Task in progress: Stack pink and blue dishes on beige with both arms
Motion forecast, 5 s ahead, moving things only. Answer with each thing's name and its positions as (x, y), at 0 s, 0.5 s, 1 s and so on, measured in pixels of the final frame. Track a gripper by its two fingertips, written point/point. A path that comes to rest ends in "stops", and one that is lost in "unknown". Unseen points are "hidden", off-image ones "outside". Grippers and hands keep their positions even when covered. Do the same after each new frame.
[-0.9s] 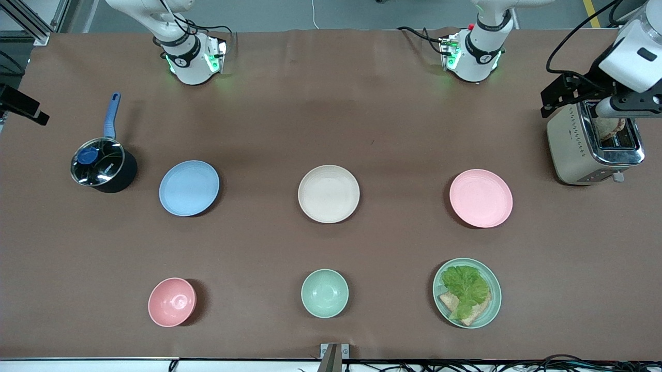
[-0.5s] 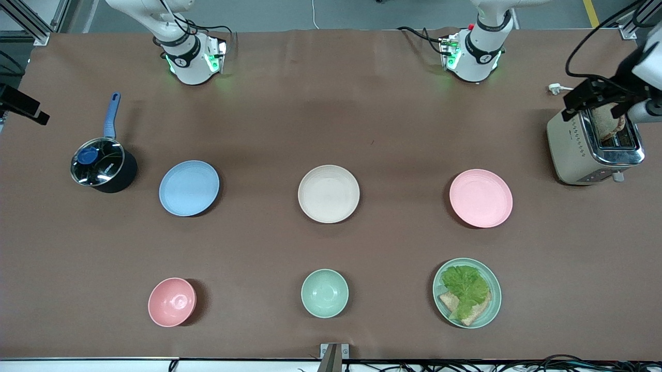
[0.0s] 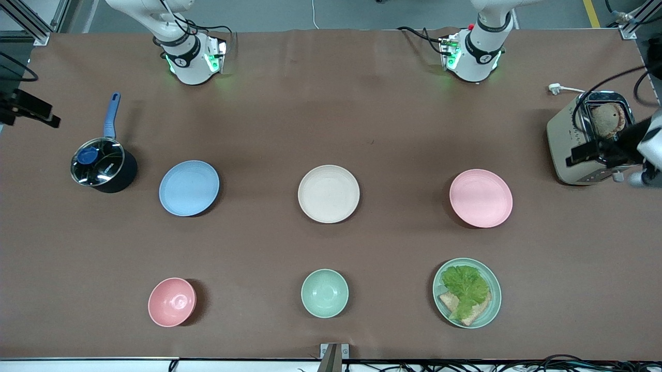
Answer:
pink plate: (481, 198) (481, 198) (481, 198) (480, 198) (470, 199) (404, 189) (346, 186) (340, 188) (334, 191) (329, 193) (329, 193)
blue plate: (189, 188) (189, 188) (189, 188) (189, 188) (189, 188) (189, 188) (192, 188) (202, 181) (211, 173) (225, 167) (279, 178)
robot's left gripper: (568, 162)/(605, 164) (533, 186)/(560, 193) (510, 199)/(528, 205) (503, 201)/(508, 203) (501, 206)/(502, 206) (436, 189)/(437, 189) (376, 181)/(377, 181) (363, 182)/(364, 182) (359, 186)/(360, 186) (353, 188)/(362, 188) (390, 216)/(422, 211)
robot's right gripper: (16, 121)/(57, 124) (77, 175)/(108, 171) (134, 194)/(157, 189) (151, 191)/(170, 186) (161, 191)/(174, 187) (163, 192)/(173, 189) (168, 191)/(170, 190) (132, 185)/(133, 184) (134, 180)/(135, 180) (189, 164)/(191, 164) (249, 175)/(251, 175)

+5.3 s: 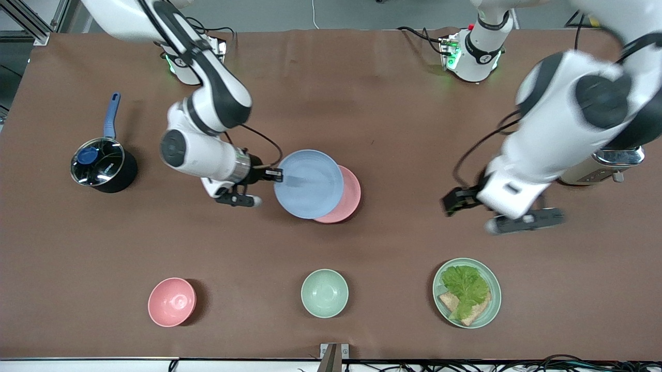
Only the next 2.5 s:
blue plate: (309, 184) (321, 185) (328, 187) stops
robot's left gripper: (451, 212)/(489, 207) (550, 155)/(598, 157) (573, 114)/(623, 114) (575, 107)/(624, 109) (561, 106)/(610, 109) (568, 106)/(618, 109)
robot's right gripper: (280, 178)/(282, 179) (298, 181)/(300, 181) (299, 179)/(302, 180) (288, 183)/(305, 185) (205, 169)/(236, 170) (58, 149)/(94, 158)

